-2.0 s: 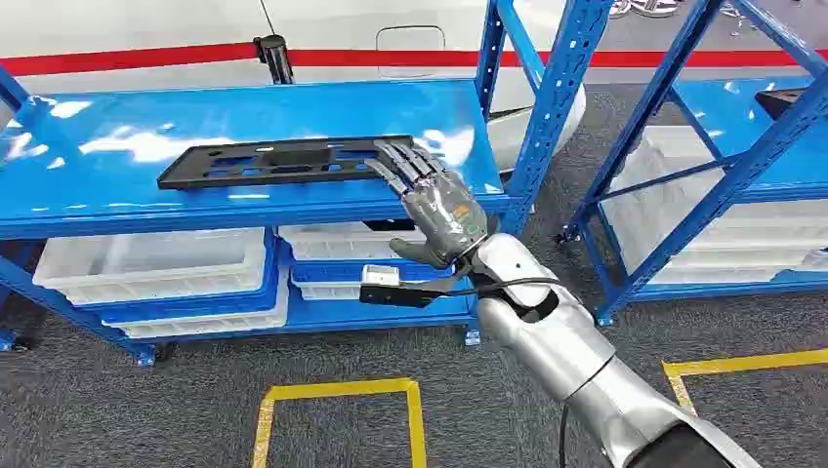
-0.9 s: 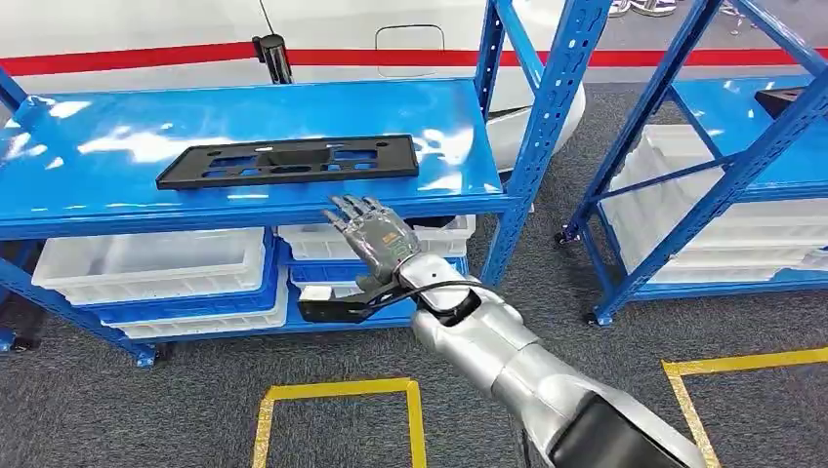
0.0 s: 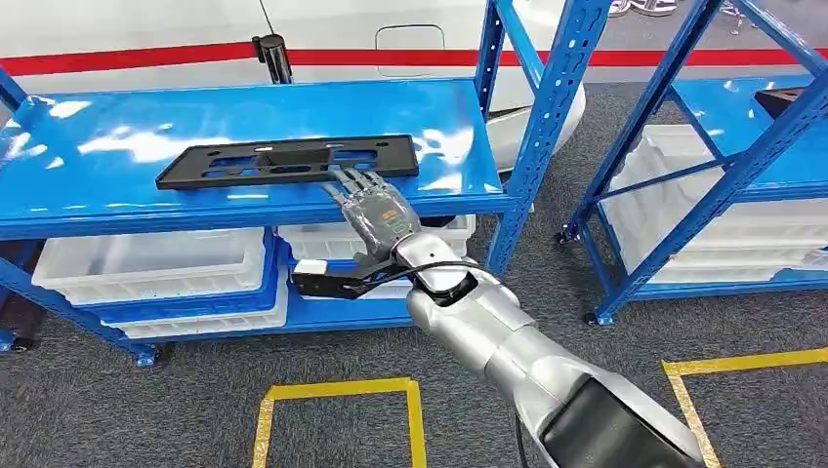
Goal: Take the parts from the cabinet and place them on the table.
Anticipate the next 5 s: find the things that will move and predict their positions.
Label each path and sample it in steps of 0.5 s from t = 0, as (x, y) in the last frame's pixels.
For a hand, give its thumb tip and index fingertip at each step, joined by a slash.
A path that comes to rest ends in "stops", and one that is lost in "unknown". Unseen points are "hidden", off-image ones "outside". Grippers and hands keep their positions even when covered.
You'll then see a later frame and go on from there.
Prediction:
black plastic license plate holder: (290, 162) (290, 162) (290, 162) (290, 162) (284, 165) (268, 179) (261, 199) (260, 223) (262, 250) (254, 261) (235, 233)
right five-fingered robot hand: (356, 257)/(323, 185) (354, 259)/(321, 187) (355, 263)/(322, 192) (352, 266)/(318, 195) (349, 264)/(314, 192) (350, 265)/(316, 195) (347, 268)/(310, 197) (342, 272)/(302, 201) (338, 277)/(298, 209) (344, 280)/(313, 220) (345, 258)/(316, 203)

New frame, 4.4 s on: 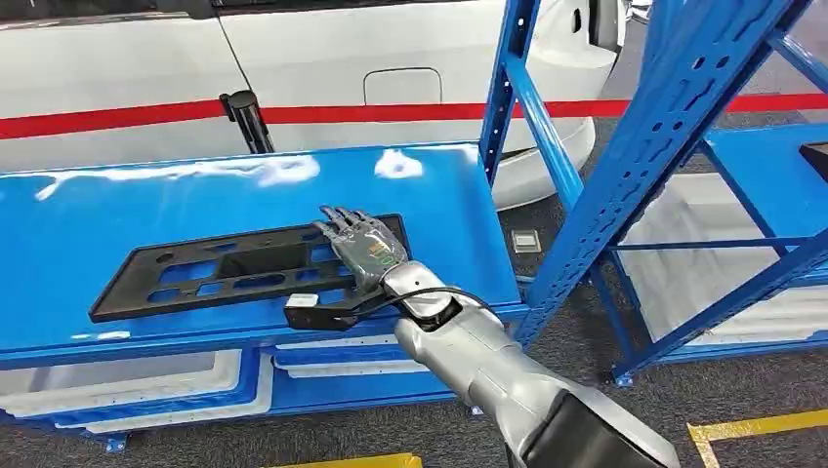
black plastic license plate holder: (257, 266) (239, 238) (220, 210) (202, 182) (216, 182) (225, 183) (227, 181) (238, 183) (238, 181) (224, 183) (210, 182)
right five-fingered robot hand: (344, 284)/(313, 224) (345, 262)/(315, 207) (345, 240)/(317, 190) (345, 217)/(320, 173) (357, 220)/(333, 176) (364, 222)/(342, 177) (365, 221)/(343, 176) (370, 221)/(348, 177) (369, 221)/(345, 177) (362, 223)/(338, 178) (357, 224)/(333, 178)

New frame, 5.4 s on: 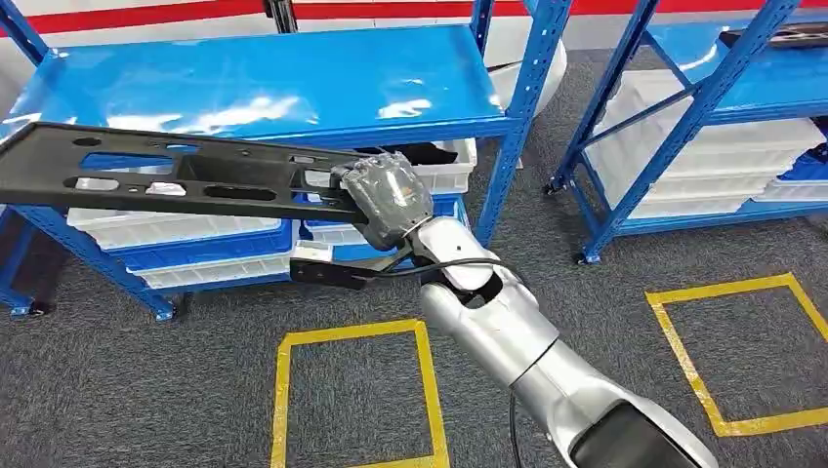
black plastic license plate holder: (198, 175) (186, 187) (195, 191) (200, 203) (201, 218) (195, 220) (192, 216) (203, 219) (225, 228) (229, 232) (241, 235)
right five-fingered robot hand: (357, 224)/(333, 176) (355, 226)/(330, 179) (361, 228)/(336, 182) (362, 230)/(337, 185) (359, 232)/(333, 190) (353, 235)/(326, 192) (356, 233)/(330, 189) (358, 237)/(332, 193) (366, 242)/(340, 198) stops

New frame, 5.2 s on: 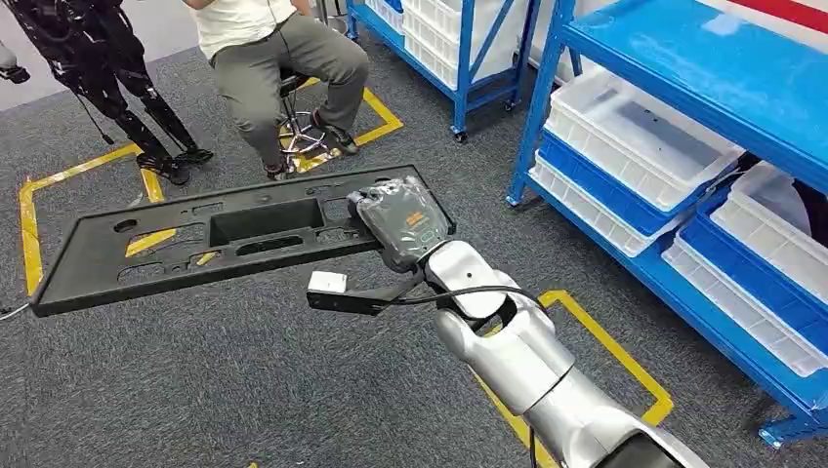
black plastic license plate holder: (252, 237) (251, 231) (264, 243) (263, 249) (263, 255) (270, 265) (272, 274) (272, 274) (273, 274) (260, 270) (254, 279)
right five-fingered robot hand: (375, 244)/(349, 200) (379, 246)/(353, 202) (387, 249)/(362, 206) (388, 249)/(364, 206) (389, 249)/(365, 206) (389, 251)/(365, 207) (390, 253)/(365, 209) (392, 254)/(368, 209) (395, 255)/(370, 209) (388, 249)/(362, 203) (382, 247)/(353, 200)

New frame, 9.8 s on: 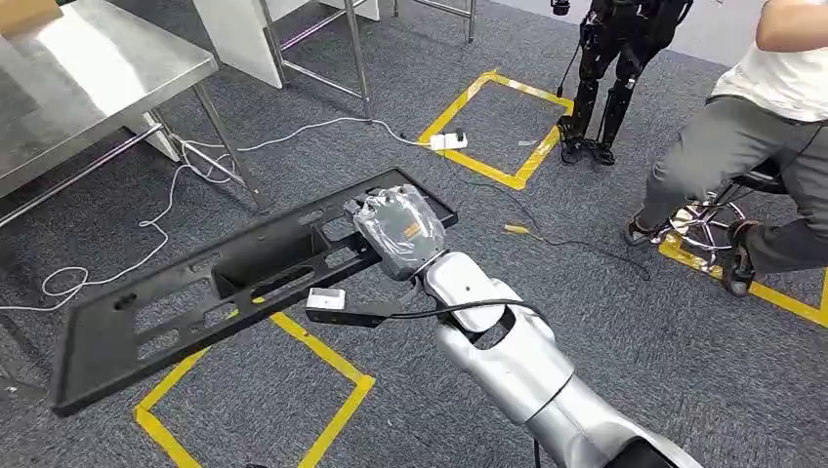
black plastic license plate holder: (251, 281) (247, 286) (251, 290) (248, 295) (249, 292) (250, 290) (255, 290) (257, 295) (263, 296) stops

